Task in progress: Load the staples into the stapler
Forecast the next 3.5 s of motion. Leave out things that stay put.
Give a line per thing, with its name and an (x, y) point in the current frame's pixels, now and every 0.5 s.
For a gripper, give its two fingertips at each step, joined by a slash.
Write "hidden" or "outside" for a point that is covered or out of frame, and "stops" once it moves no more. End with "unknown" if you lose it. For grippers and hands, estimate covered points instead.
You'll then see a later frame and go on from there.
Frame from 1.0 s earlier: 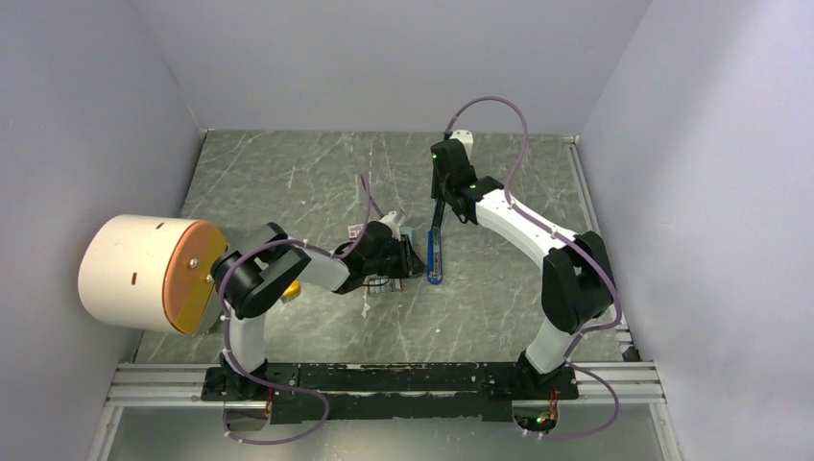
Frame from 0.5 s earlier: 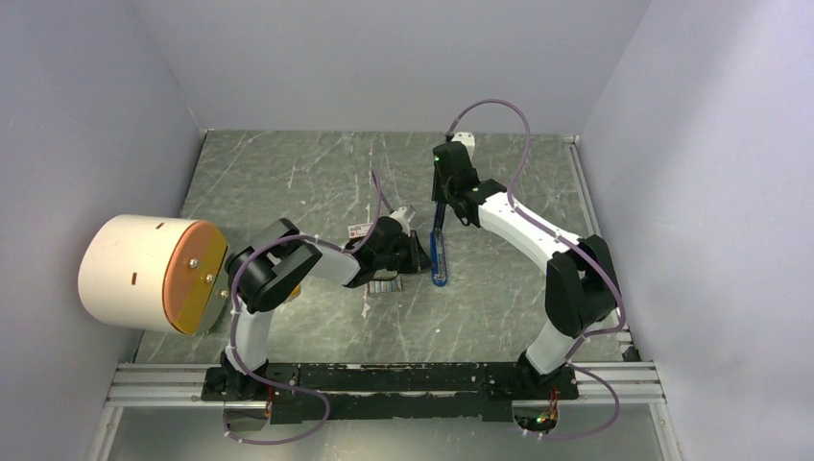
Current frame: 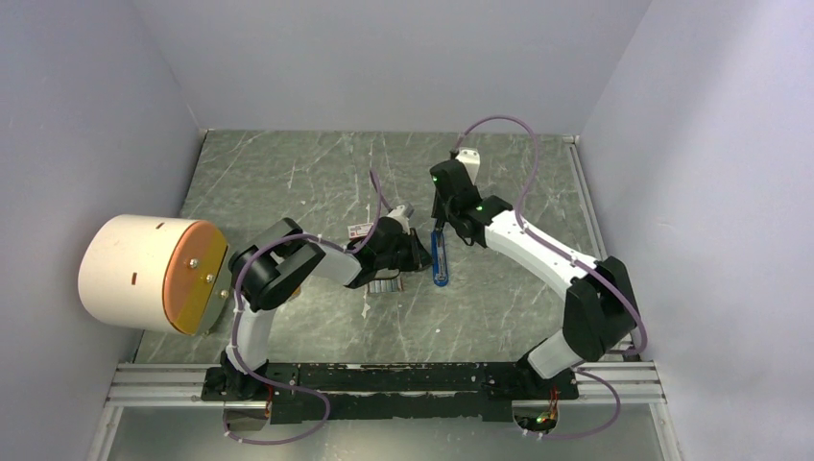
robot's left gripper: (432, 264)/(434, 263) (432, 261)/(434, 261) (434, 257)/(436, 257) (427, 264)/(429, 264) (412, 270)/(415, 270) (401, 260)/(405, 260) (361, 236)/(388, 235) (258, 215)/(298, 209)
robot's right gripper: (438, 207)/(448, 208) (438, 218)/(448, 219) (442, 239)/(451, 240) (439, 263)/(448, 264) (435, 260)/(443, 261) (433, 252)/(453, 254) (438, 224)/(470, 230) (501, 214)/(540, 229)

